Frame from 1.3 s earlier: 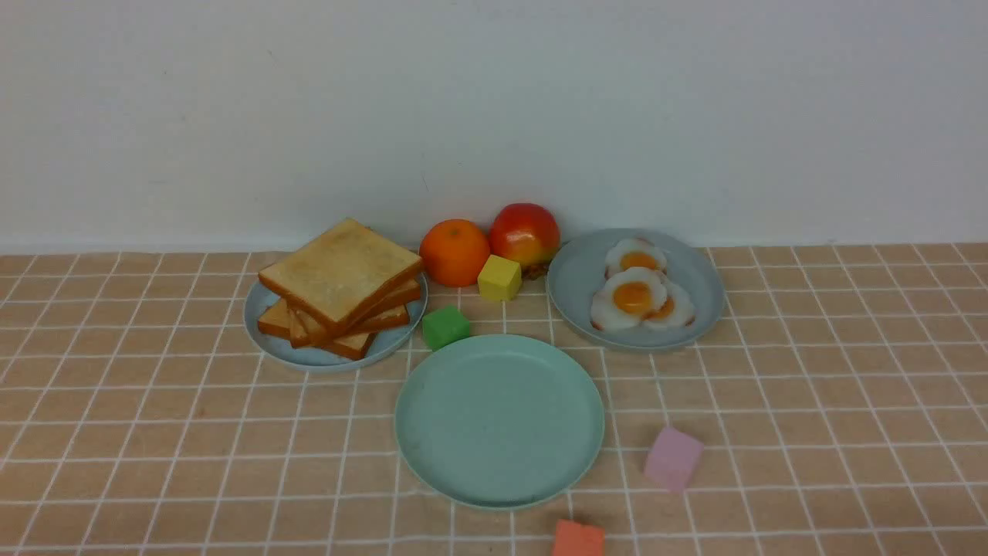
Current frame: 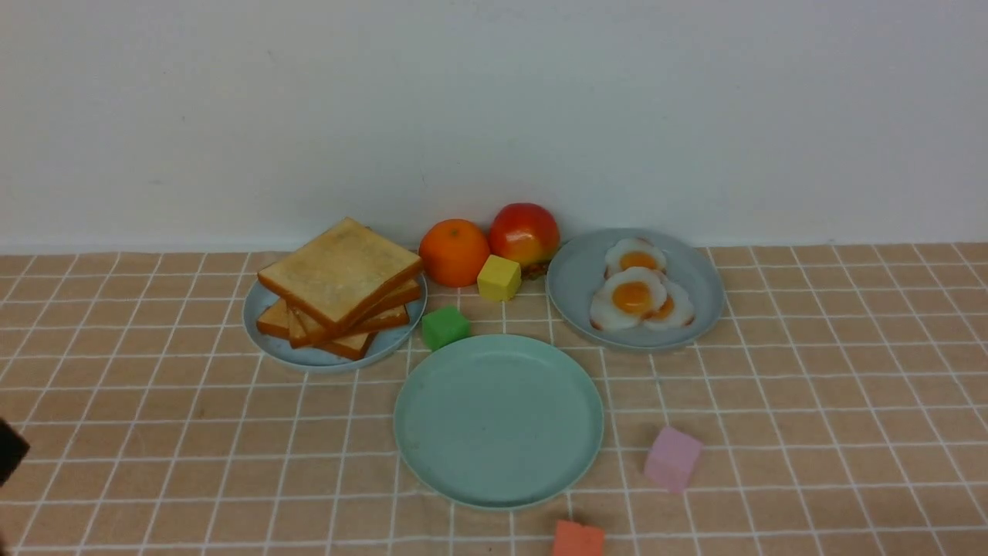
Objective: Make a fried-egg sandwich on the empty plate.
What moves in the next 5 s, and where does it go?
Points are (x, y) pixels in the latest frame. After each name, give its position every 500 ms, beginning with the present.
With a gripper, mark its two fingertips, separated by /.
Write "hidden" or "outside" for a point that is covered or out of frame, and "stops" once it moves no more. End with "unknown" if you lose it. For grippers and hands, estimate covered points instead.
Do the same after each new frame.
toast slice: (341, 273) (341, 274) (340, 276) (340, 276) (340, 274) (381, 297) (486, 356) (504, 385) (501, 407) (499, 420) (499, 420)
robot's left gripper: outside (243, 455)/(243, 455) (324, 303)/(324, 303) (332, 271)/(367, 292) (329, 293)/(365, 323) (339, 296)/(347, 304) (448, 349)/(456, 360) (478, 421)/(484, 432) (471, 398)/(507, 447) (420, 298)/(420, 298) (226, 414)/(226, 414)
robot's right gripper: outside outside outside outside outside outside outside outside outside (793, 346)/(839, 346) (662, 284)/(697, 291)

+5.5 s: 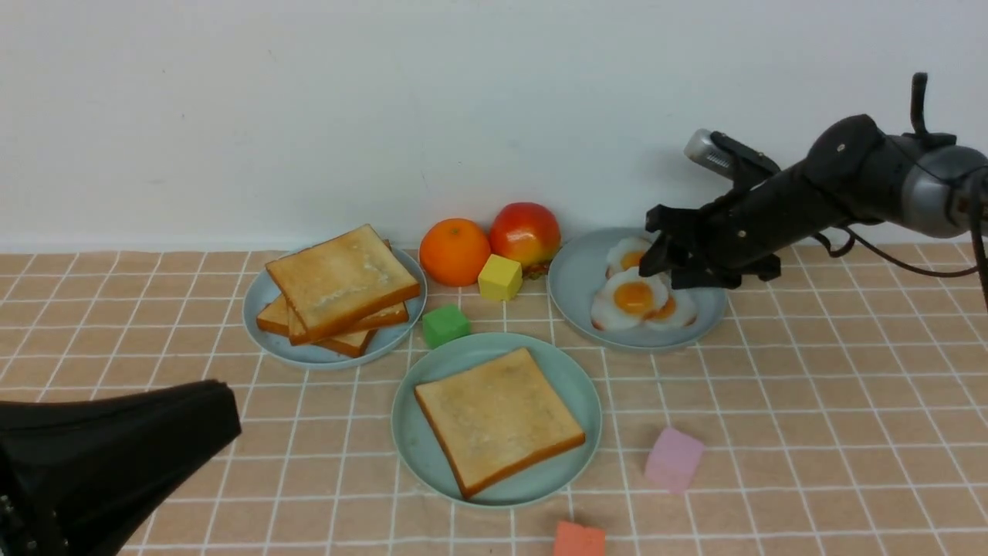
fried egg: (630, 298) (627, 298) (621, 297) (612, 294) (610, 298) (607, 298) (600, 296) (601, 260) (516, 369) (496, 409) (497, 419)
fried egg: (659, 304) (656, 304) (651, 304) (645, 304) (642, 304) (641, 304) (638, 306) (635, 306) hidden hidden (634, 306)
robot's left gripper: (226, 408)/(226, 408) (226, 414)/(226, 414) (226, 415)/(227, 416) (226, 415)/(228, 416) (225, 414)/(229, 417) (225, 414)/(230, 418) (225, 414)/(231, 419) (220, 435)/(227, 441) (179, 486)/(179, 486) stops
robot's right gripper: (644, 267)/(673, 278) (642, 270)/(671, 282) (636, 274)/(664, 285) (639, 278)/(650, 283) (626, 270)/(650, 281) (619, 269)/(647, 282) (619, 270)/(635, 278) (620, 237)/(626, 240) (524, 336)/(531, 337) (508, 358)/(514, 361) (547, 357)/(587, 376)

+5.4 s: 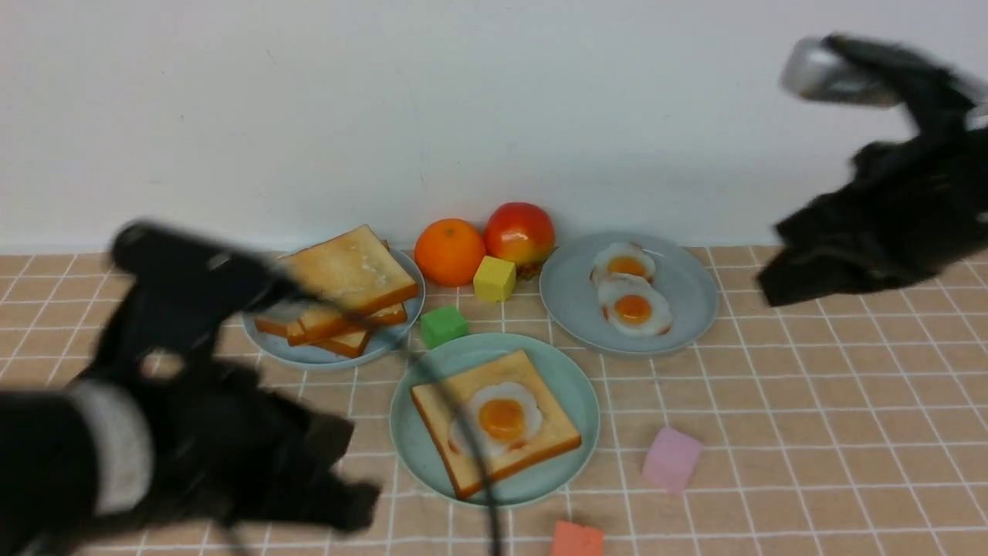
toast slice: (341, 281) (341, 281) (341, 281) (341, 281) (341, 281) (339, 283) (346, 264) (360, 232) (496, 352) (499, 387) (501, 390)
robot's left gripper: (328, 438)/(328, 438) (335, 306)/(335, 306) (322, 297)/(352, 334) (332, 294)/(346, 316) (322, 283)/(343, 313) (310, 289)/(334, 325) (315, 312)/(328, 336) (331, 257)/(342, 274) (478, 407)/(486, 427) (469, 411)/(476, 431) (475, 423)/(485, 445)
robot's right gripper: (764, 288)/(774, 286) outside outside outside outside outside outside outside outside stops

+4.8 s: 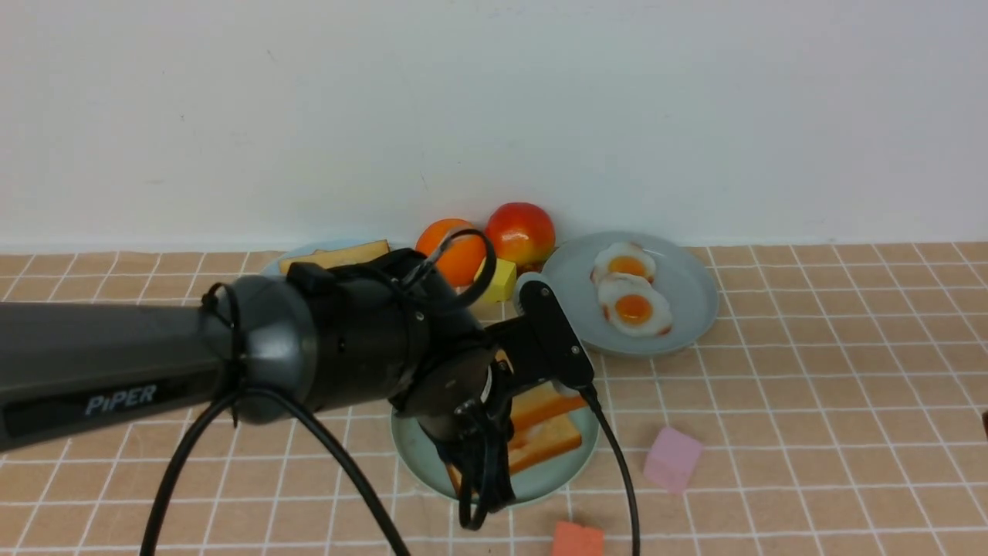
robot's left gripper: (473, 421)/(481, 440) (470, 414)/(486, 452) (459, 412)/(482, 455) (398, 311)/(398, 311) (167, 494)/(167, 494) outside outside outside outside outside (9, 497)/(9, 497)

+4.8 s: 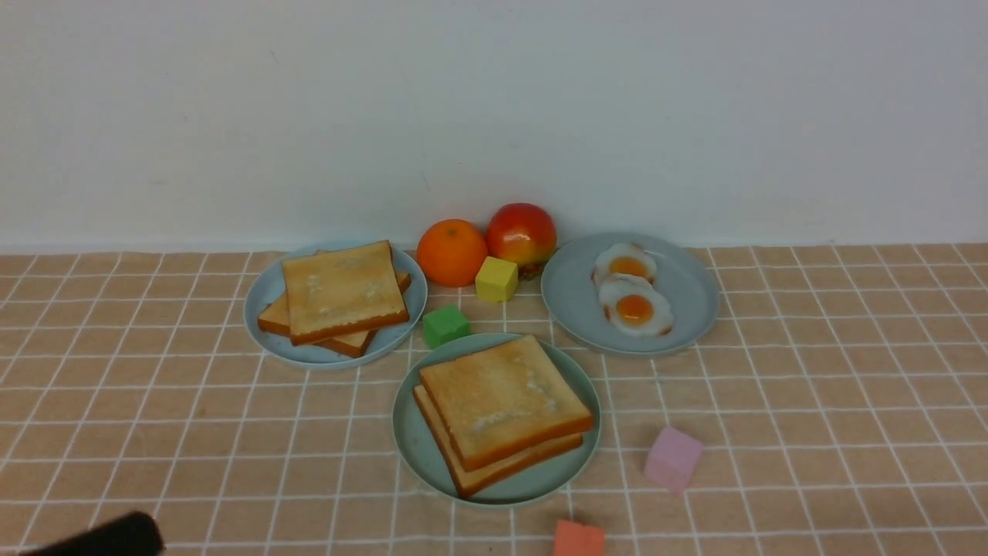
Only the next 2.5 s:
robot's left gripper: (163, 551)/(163, 551) outside outside stops

